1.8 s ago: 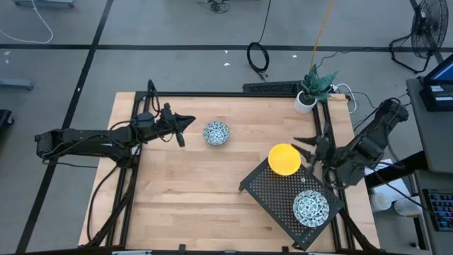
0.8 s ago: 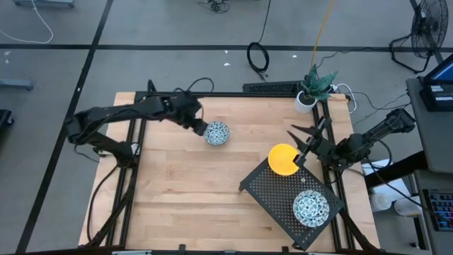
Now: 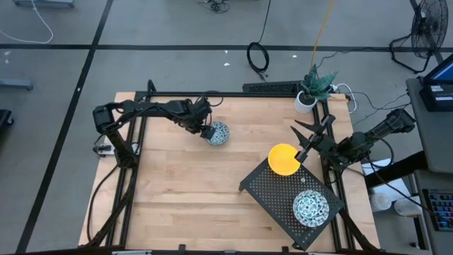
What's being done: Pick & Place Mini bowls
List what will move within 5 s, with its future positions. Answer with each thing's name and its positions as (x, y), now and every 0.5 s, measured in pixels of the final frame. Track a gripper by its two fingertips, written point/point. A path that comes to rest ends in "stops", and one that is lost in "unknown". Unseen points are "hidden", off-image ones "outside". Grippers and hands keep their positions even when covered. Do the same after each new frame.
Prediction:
teal patterned mini bowl: (216, 133) (216, 133) (216, 133) (216, 127) (230, 118) (242, 120) (249, 124) (252, 127) (254, 122) (255, 126) (261, 138)
robot's left gripper: (200, 132)/(207, 136) (203, 130)/(208, 132) (204, 130)/(207, 131) (209, 123)/(209, 124) (219, 105)/(219, 105) (228, 109)/(228, 110) (239, 116)/(239, 116) (241, 119)/(242, 119) (241, 120)/(242, 121) (241, 126)/(244, 130) (241, 150)/(242, 155)
robot's right gripper: (292, 125)/(295, 121) (292, 125)/(295, 121) (291, 126)/(294, 121) (291, 126)/(294, 121) (290, 127)/(293, 123) (279, 143)/(284, 132) (267, 142)/(275, 126) (259, 140)/(265, 124) (260, 128)/(264, 121) (264, 120)/(264, 120) (266, 126)/(266, 126)

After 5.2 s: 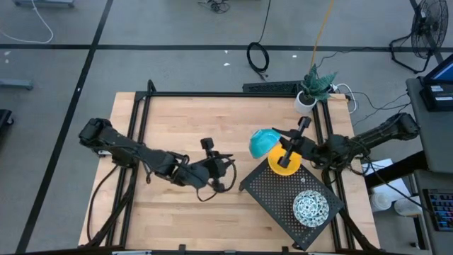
teal patterned mini bowl: (265, 143) (268, 156) (286, 185) (313, 203) (314, 208) stops
robot's left gripper: (234, 154)/(235, 159) (221, 148)/(221, 153) (199, 138)/(199, 142) (195, 141)/(195, 145) (195, 142)/(195, 146) (195, 141)/(195, 146) (195, 141)/(195, 146) (195, 141)/(195, 146) (195, 141)/(195, 146) (194, 148)/(193, 152) (185, 148)/(184, 152)
robot's right gripper: (271, 130)/(271, 130) (270, 133)/(270, 133) (283, 169)/(283, 169) (312, 186)/(312, 186) (316, 196)/(316, 196) (316, 193)/(317, 192) (318, 193)/(318, 190) (318, 177)/(317, 175) (301, 180)/(300, 178) (317, 177)/(315, 175) (312, 174)/(310, 172)

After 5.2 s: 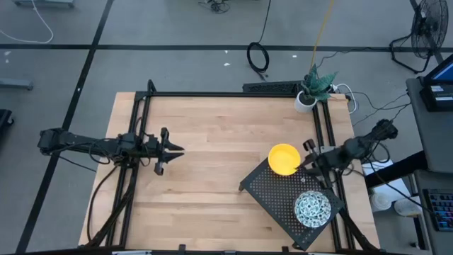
yellow mini bowl: (285, 159) (280, 157) (243, 134) (227, 124) (225, 123) (223, 121) (223, 119) (224, 117) (232, 132) (251, 165) (262, 176)
robot's left gripper: (184, 150)/(184, 154) (184, 149)/(183, 153) (184, 153)/(183, 156) (184, 147)/(184, 150) (184, 127)/(185, 128) (201, 115)/(207, 117) (210, 118)/(220, 122) (214, 121)/(216, 121) (226, 124)/(227, 124) (249, 153)/(250, 154) (258, 162)/(258, 163)

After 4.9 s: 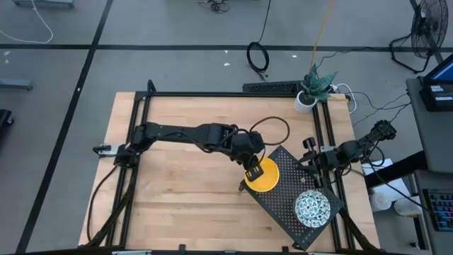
yellow mini bowl: (261, 174) (263, 181) (267, 185) (270, 187) stops
robot's left gripper: (257, 162)/(258, 163) (259, 170)/(259, 171) (262, 169)/(264, 173) (270, 164)/(270, 171) (214, 141)/(213, 149) (180, 142)/(180, 149) (175, 156)/(174, 162) stops
robot's right gripper: (294, 168)/(293, 165) (294, 168)/(293, 165) (293, 168)/(293, 166) (294, 168)/(293, 166) (306, 158)/(305, 156) (312, 162)/(311, 160) (307, 169)/(306, 167) (298, 175)/(297, 173) (293, 175)/(292, 173) stops

